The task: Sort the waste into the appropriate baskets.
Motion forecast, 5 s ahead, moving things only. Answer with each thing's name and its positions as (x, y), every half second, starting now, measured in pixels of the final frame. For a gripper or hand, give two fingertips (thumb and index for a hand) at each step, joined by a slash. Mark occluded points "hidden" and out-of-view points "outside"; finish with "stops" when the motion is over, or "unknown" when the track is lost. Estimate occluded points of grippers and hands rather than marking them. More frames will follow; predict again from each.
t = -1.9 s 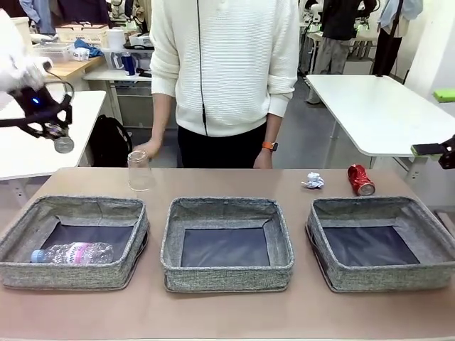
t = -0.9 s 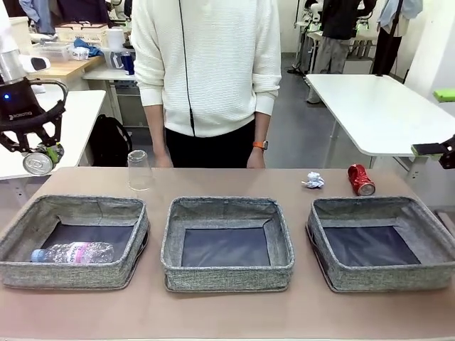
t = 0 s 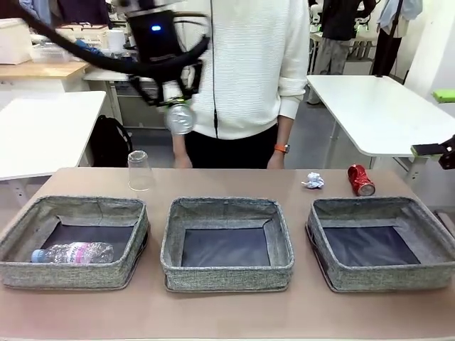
crushed black can: (178, 116) (243, 103) (230, 68) (220, 58) (217, 57) (217, 57) (217, 57) (217, 57) (217, 57) (218, 58) (224, 112)
hand on the left: (191, 170)/(186, 178) (201, 170)/(196, 179) (193, 170)/(189, 178) (190, 170)/(186, 178) (191, 166)/(188, 174) (194, 160)/(193, 168) (197, 154)/(197, 162) (216, 147)/(209, 158) (229, 149)/(216, 163) (228, 153)/(215, 167) (229, 154)/(217, 169)
hand on the right: (268, 170)/(272, 178) (279, 170)/(283, 179) (267, 170)/(272, 179) (265, 170)/(269, 179) (265, 170)/(270, 179) (267, 170)/(271, 179) stops
robot's left gripper: (184, 118)/(168, 122) (248, 106)/(232, 109) (239, 76)/(222, 78) (224, 66)/(206, 67) (225, 66)/(207, 67) (225, 66)/(207, 67) (225, 66)/(207, 67) (225, 66)/(207, 67) (225, 66)/(207, 67) (225, 67)/(208, 68) (235, 108)/(220, 110)

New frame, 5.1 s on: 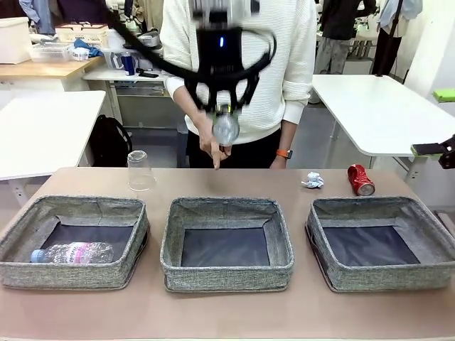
crushed black can: (225, 126) (193, 224) (195, 224) (199, 229) (210, 253) stops
hand on the left: (229, 154)/(217, 169) (228, 154)/(215, 168) (227, 153)/(213, 169) (226, 153)/(212, 169) (225, 153)/(211, 169) (203, 146)/(194, 159) (180, 163)/(174, 172) (169, 169)/(164, 178) (174, 170)/(169, 178) (184, 169)/(179, 178) (186, 170)/(181, 178)
hand on the right: (270, 170)/(274, 179) (269, 170)/(274, 179) (269, 170)/(273, 179) (268, 170)/(272, 179) (267, 170)/(272, 179) (261, 170)/(266, 178) (251, 169)/(256, 178) (247, 169)/(252, 178) (253, 170)/(258, 178) (261, 167)/(265, 177) (268, 156)/(268, 165)
robot's left gripper: (234, 126)/(219, 127) (206, 222)/(191, 223) (206, 226)/(191, 228) (222, 214)/(182, 222) (225, 209)/(186, 219) (207, 178)/(166, 186) (128, 86)/(104, 121) (15, 67)/(13, 123) (6, 65)/(10, 123) stops

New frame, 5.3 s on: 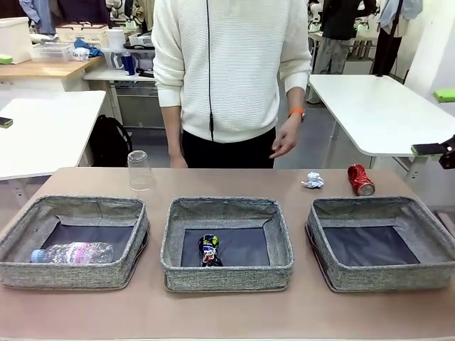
hand on the right: (273, 148)/(270, 158) (311, 139)/(335, 148) (317, 137)/(347, 147) (316, 137)/(344, 149) stops
robot's right gripper: (415, 148)/(434, 96) (415, 148)/(434, 96) (415, 148)/(434, 96) (427, 162)/(407, 135) outside/(431, 117) outside/(421, 127) (419, 150)/(388, 144) (392, 174)/(364, 169) (377, 176)/(351, 173) (376, 181)/(351, 178) (376, 181)/(353, 179)

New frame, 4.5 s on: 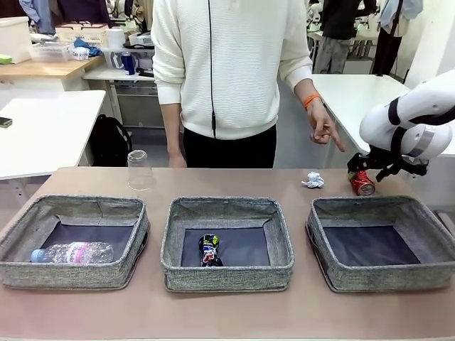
crushed red can: (361, 180) (361, 180) (363, 181) (363, 181) (375, 175) (396, 149) (400, 144) (359, 118) (298, 101) (265, 83) (248, 58)
hand on the left: (186, 169)/(181, 178) (186, 169)/(181, 178) (186, 169)/(181, 178) (186, 169)/(181, 178) (186, 169)/(181, 178) (179, 169)/(174, 178) (172, 170)/(167, 178) (170, 170)/(165, 178) (172, 170)/(168, 178) (181, 170)/(176, 178) (190, 170)/(185, 178)
hand on the right: (316, 139)/(343, 151) (316, 139)/(343, 152) (316, 139)/(343, 152) (317, 139)/(345, 152) (314, 140)/(330, 144) (279, 163)/(286, 169) (258, 169)/(264, 176) (252, 169)/(258, 178) (255, 169)/(260, 178) (261, 170)/(266, 178) (267, 170)/(271, 178)
robot's right gripper: (376, 181)/(351, 178) (376, 181)/(353, 179) (369, 181)/(353, 180) (366, 181)/(355, 180) (378, 176)/(367, 174) (405, 146)/(391, 143) (404, 148)/(390, 144) (377, 116)/(362, 112) (304, 100)/(287, 96) (272, 89)/(252, 86) (255, 52)/(234, 48)

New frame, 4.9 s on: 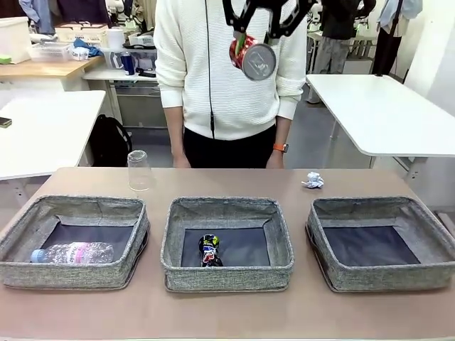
crushed red can: (252, 58) (231, 58) (212, 59) (208, 61) (209, 61) (209, 61) (209, 61) (212, 72) (226, 125) (241, 178) (247, 212)
hand on the right: (267, 170)/(271, 178) (268, 170)/(272, 179) (269, 170)/(273, 179) (269, 170)/(273, 179) (265, 169)/(270, 178) (248, 158)/(250, 167) (229, 147)/(232, 164) (221, 151)/(236, 177) stops
robot's right gripper: (260, 58)/(239, 54) (226, 53)/(205, 47) (222, 64)/(201, 58) (218, 65)/(197, 59) (218, 65)/(197, 59) (218, 65)/(197, 59) (218, 65)/(197, 59) (218, 65)/(197, 59) (221, 97)/(202, 92) (251, 186)/(234, 183) (254, 192)/(229, 187)

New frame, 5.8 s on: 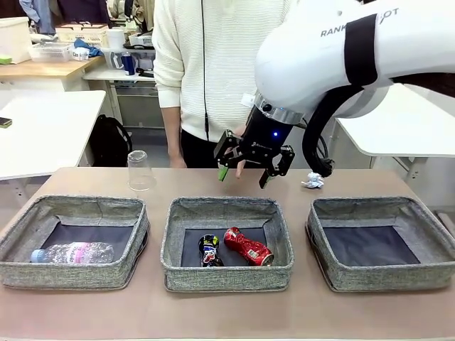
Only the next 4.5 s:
hand on the left: (186, 170)/(181, 178) (179, 170)/(174, 178) (172, 170)/(167, 178) (171, 170)/(166, 178) (175, 170)/(170, 178) (185, 169)/(180, 178) (189, 169)/(184, 178) (193, 169)/(188, 178) (193, 164)/(186, 172) (191, 143)/(180, 151)
hand on the right: (223, 151)/(237, 178) (246, 164)/(253, 178) (255, 169)/(259, 178) (254, 170)/(259, 178) (256, 170)/(261, 178) (261, 170)/(265, 178) (265, 170)/(270, 179) stops
robot's right gripper: (259, 186)/(221, 177) (245, 173)/(213, 151) (235, 141)/(223, 98) (247, 129)/(238, 85) (337, 113)/(349, 59) (381, 123)/(405, 67) stops

